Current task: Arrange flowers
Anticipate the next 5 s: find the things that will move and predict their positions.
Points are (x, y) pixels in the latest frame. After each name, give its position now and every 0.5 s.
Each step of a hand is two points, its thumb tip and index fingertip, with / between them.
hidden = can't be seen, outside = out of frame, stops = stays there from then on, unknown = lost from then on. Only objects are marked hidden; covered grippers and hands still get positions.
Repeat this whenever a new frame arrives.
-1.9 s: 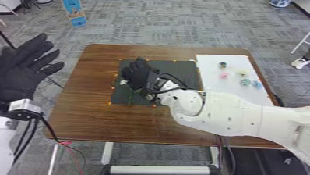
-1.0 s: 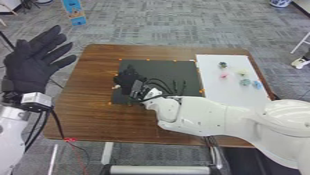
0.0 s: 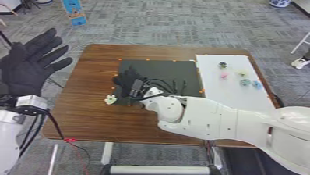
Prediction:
white flower: (110, 100) (110, 100) (110, 100) (111, 100) (113, 100) (115, 99) (118, 98) (120, 96) stops
left hand: (16, 44)/(54, 30) (17, 46)/(55, 32) (20, 45)/(58, 31) (24, 43)/(60, 30) (24, 43)/(60, 30) (23, 44)/(59, 31) (23, 44)/(59, 31) (23, 44)/(59, 32) (23, 45)/(58, 33) (21, 51)/(56, 39) (20, 64)/(53, 50)
right hand: (120, 87)/(114, 80) (117, 100)/(110, 93) (113, 105)/(105, 97) (112, 106)/(104, 99) (115, 106)/(108, 99) (117, 105)/(111, 98) (120, 103)/(114, 96) (122, 103)/(115, 95) (119, 97)/(114, 83) (132, 82)/(131, 60) (217, 74)/(228, 55)

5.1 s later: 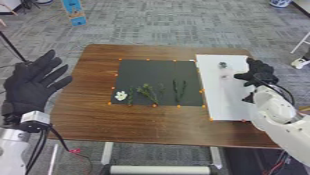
left hand: (20, 65)/(53, 52) (20, 65)/(53, 52) (17, 64)/(51, 52) (17, 64)/(52, 51) (14, 63)/(48, 50) (28, 53)/(61, 41) (33, 47)/(67, 34) (36, 43)/(71, 30) (35, 43)/(69, 30) (37, 42)/(71, 29) (40, 40)/(75, 27)
right hand: (234, 76)/(248, 60) (235, 86)/(242, 72) (239, 90)/(245, 80) (238, 86)/(241, 78) (198, 77)/(197, 70) (152, 80)/(148, 72) (137, 80)/(132, 72) (130, 80)/(124, 71) (125, 80)/(118, 71) (125, 77)/(119, 67) (127, 75)/(120, 65)

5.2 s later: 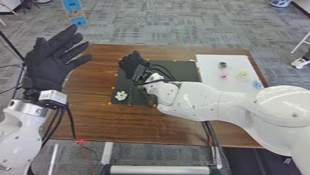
round teal flower: hidden hidden hidden (129, 83) (130, 80) (131, 78) (132, 78) (131, 78) (129, 77) stops
right hand: (127, 76)/(120, 65) (127, 76)/(120, 65) (127, 76)/(120, 65) (126, 76)/(120, 66) (128, 77)/(123, 67) (130, 77)/(126, 68) (134, 79)/(130, 70) (134, 84)/(130, 76) (134, 80)/(131, 70) (134, 80)/(130, 70) (134, 84)/(127, 75)

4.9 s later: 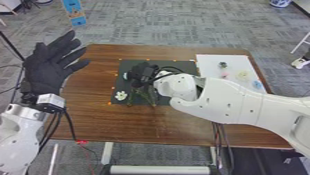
round teal flower: (127, 76) (128, 76) (128, 76) (128, 76) (128, 76) (128, 76) (128, 76) (130, 80) (132, 83) (133, 82) (134, 81)
left hand: (40, 44)/(74, 32) (44, 43)/(77, 31) (47, 42)/(80, 30) (48, 41)/(81, 29) (46, 42)/(78, 31) (49, 41)/(81, 31) (51, 39)/(84, 28) (48, 40)/(80, 29) (47, 42)/(79, 31) (47, 43)/(79, 32) (43, 49)/(75, 37)
right hand: (133, 85)/(127, 76) (137, 82)/(129, 70) (136, 82)/(128, 71) (132, 82)/(124, 74) (133, 82)/(124, 74) (134, 75)/(125, 64) (133, 80)/(125, 70) (134, 87)/(126, 79) (135, 89)/(128, 82) (136, 83)/(127, 76) (136, 70)/(127, 59)

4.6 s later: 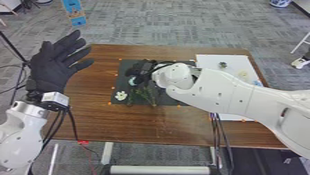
light blue flower: (257, 85) (257, 85) hidden hidden hidden (257, 85) hidden hidden hidden hidden (143, 83)
left hand: (46, 43)/(79, 32) (42, 51)/(75, 39) (36, 73)/(61, 61) (35, 80)/(61, 68) (36, 79)/(62, 66) (36, 73)/(63, 60) (34, 69)/(62, 56) (30, 67)/(60, 54) (27, 69)/(57, 55) (24, 70)/(55, 56) (22, 71)/(53, 57)
right hand: (136, 82)/(126, 74) (136, 67)/(127, 55) (180, 59)/(180, 40) (225, 75)/(234, 56) (248, 86)/(259, 71) (252, 89)/(262, 78) (250, 85)/(257, 76) (240, 84)/(244, 75) (206, 85)/(206, 75) (172, 86)/(169, 76) (146, 85)/(139, 75)

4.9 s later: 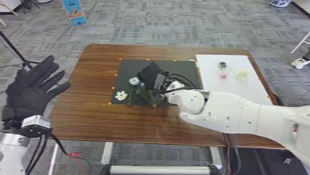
pink flower: (224, 76) (224, 76) (224, 76) (224, 76) hidden hidden hidden (176, 67) (169, 73) (155, 82) hidden
right hand: (145, 86)/(139, 76) (147, 81)/(141, 69) (148, 76)/(143, 61) (154, 72)/(150, 55) (179, 74)/(176, 59) (204, 75)/(202, 64) (218, 76)/(217, 66) (189, 71)/(186, 63) (170, 76)/(167, 67) (155, 84)/(152, 75) (154, 87)/(150, 79)

